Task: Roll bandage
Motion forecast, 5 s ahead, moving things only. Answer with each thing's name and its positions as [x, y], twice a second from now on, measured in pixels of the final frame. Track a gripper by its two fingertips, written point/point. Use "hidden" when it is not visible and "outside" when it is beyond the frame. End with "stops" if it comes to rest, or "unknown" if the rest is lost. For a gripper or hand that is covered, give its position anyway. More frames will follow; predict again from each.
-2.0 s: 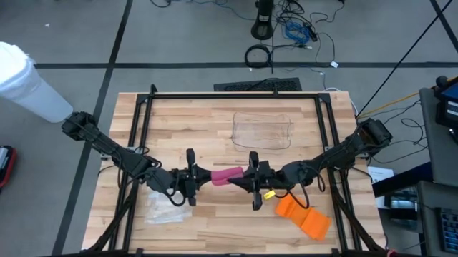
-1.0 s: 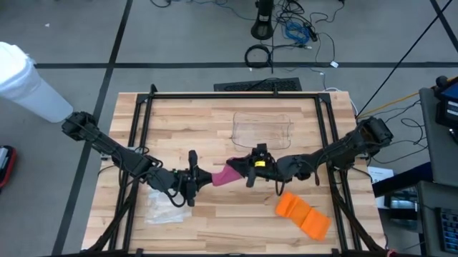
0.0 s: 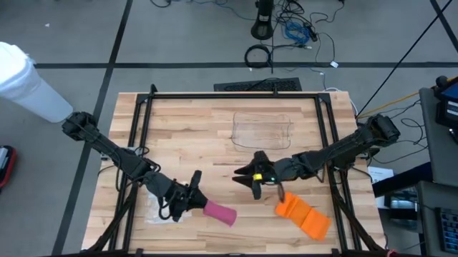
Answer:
pink bandage: [220, 213] [224, 206] [229, 193] [230, 191] [229, 199] [229, 203] [228, 202] [228, 202] [228, 202] [227, 198] [226, 198]
robot's left gripper: [212, 207]/[211, 207] [214, 202]/[214, 203] [219, 181]/[219, 182] [220, 180]/[220, 181] [219, 192]/[219, 193] [219, 193]/[218, 194] [218, 193]/[218, 194] [218, 193]/[218, 194] [218, 192]/[218, 193] [218, 191]/[218, 192] [216, 196]/[216, 197]
robot's right gripper: [233, 179]/[234, 173] [247, 195]/[248, 186] [246, 196]/[248, 190] [244, 193]/[245, 190] [240, 207]/[240, 205] [242, 216]/[241, 217] [238, 214]/[236, 215] [230, 214]/[229, 214] [229, 214]/[229, 214] [232, 192]/[232, 192] [233, 183]/[233, 183]

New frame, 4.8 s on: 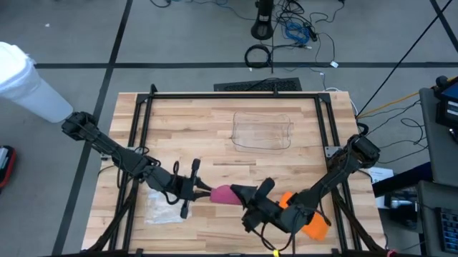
pink bandage: [227, 196] [225, 200] [224, 205] [221, 215] [226, 198] [226, 190] [224, 188] [229, 185] [231, 184] [231, 181] [231, 178]
robot's left gripper: [217, 194]/[217, 195] [216, 197]/[215, 198] [214, 203]/[213, 204] [212, 208]/[212, 209] [216, 190]/[216, 191] [220, 188]/[219, 189] [214, 180]/[214, 181] [222, 177]/[222, 178] [223, 177]/[223, 178] [222, 172]/[222, 178] [221, 169]/[221, 177]
robot's right gripper: [232, 184]/[232, 184] [232, 185]/[232, 185] [230, 191]/[232, 187] [236, 198]/[238, 193] [243, 213]/[244, 208] [246, 196]/[247, 194] [246, 194]/[246, 194] [241, 190]/[241, 190] [236, 179]/[236, 179] [236, 177]/[236, 177] [237, 173]/[237, 173]

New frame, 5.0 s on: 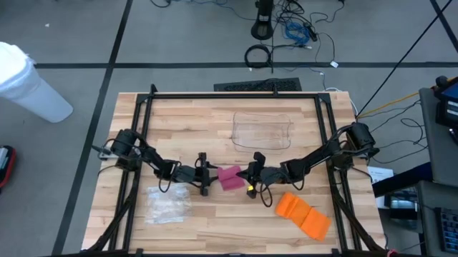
pink bandage: [231, 178] [229, 175] [230, 176] [231, 176] [231, 173] [231, 173] [230, 172] [229, 169] [228, 169] [229, 170] [232, 174]
robot's left gripper: [221, 169]/[221, 177] [218, 166]/[219, 174] [220, 173]/[219, 176] [218, 170]/[217, 178] [218, 171]/[218, 178] [218, 171]/[218, 176] [215, 175]/[215, 176] [214, 173]/[214, 173] [215, 163]/[215, 163] [216, 163]/[216, 163] [220, 165]/[220, 166]

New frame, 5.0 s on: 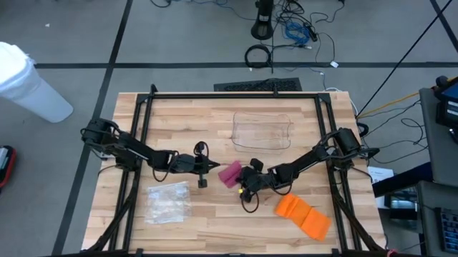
pink bandage: [232, 174] [232, 176] [233, 178] [233, 179] [235, 181] [237, 183] [237, 184] [237, 187] [237, 189] [237, 193] [237, 193]
robot's left gripper: [220, 165]/[220, 166] [225, 169]/[225, 170] [226, 172]/[226, 173] [228, 178]/[228, 178] [233, 186]/[233, 186] [234, 188]/[233, 188] [234, 191]/[234, 191] [234, 193]/[234, 194] [235, 188]/[235, 188] [234, 191]/[233, 191] [233, 193]/[233, 193]
robot's right gripper: [237, 181]/[238, 180] [240, 186]/[240, 186] [241, 188]/[241, 187] [241, 187]/[241, 187] [241, 187]/[241, 187] [243, 196]/[243, 196] [240, 182]/[241, 182] [241, 182]/[241, 181] [243, 187]/[244, 186] [244, 194]/[245, 193] [244, 203]/[244, 202]

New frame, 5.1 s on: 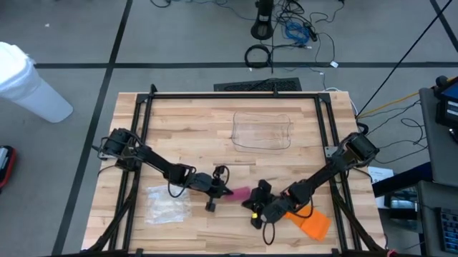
clear plastic bag: [168, 203] [168, 203] [168, 203] [168, 203] [169, 203] [169, 202] [175, 192] stops
clear plastic bag: [168, 203] [168, 203] [168, 203] [168, 203] [169, 203] [169, 202] [173, 191] [175, 184] [175, 180] stops
robot's left gripper: [233, 194]/[232, 194] [225, 189]/[225, 189] [203, 177]/[203, 178] [176, 183]/[176, 185] [170, 179]/[171, 186] [174, 185]/[174, 186] [191, 182]/[191, 182] [175, 174]/[175, 174] [178, 173]/[178, 176] [177, 172]/[178, 177] [178, 175]/[178, 180]
robot's right gripper: [242, 204]/[242, 203] [233, 202]/[233, 200] [220, 195]/[220, 186] [214, 196]/[214, 186] [217, 199]/[217, 190] [217, 199]/[217, 189] [220, 197]/[220, 188] [222, 202]/[221, 192] stops

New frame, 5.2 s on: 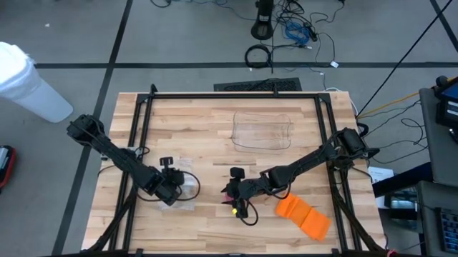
clear plastic bag: [176, 189] [177, 190] [186, 193] [198, 189] [202, 188] [203, 186] [204, 181] [207, 178] [216, 181] [221, 180] [224, 178]
robot's left gripper: [178, 174]/[178, 179] [178, 176]/[178, 176] [192, 179]/[192, 179] [209, 180]/[209, 180] [210, 180]/[210, 180] [210, 180]/[210, 180] [215, 178]/[215, 178] [214, 180]/[214, 180] [218, 184]/[219, 184] [228, 178]/[229, 184] [228, 173]/[229, 180]
robot's right gripper: [222, 202]/[222, 192] [222, 202]/[221, 192] [223, 186]/[225, 177] [219, 181]/[222, 173] [217, 183]/[218, 177] [215, 180]/[216, 174] [214, 181]/[214, 178] [224, 171]/[224, 171] [230, 171]/[230, 171] [234, 174]/[234, 174] [234, 175]/[234, 175]

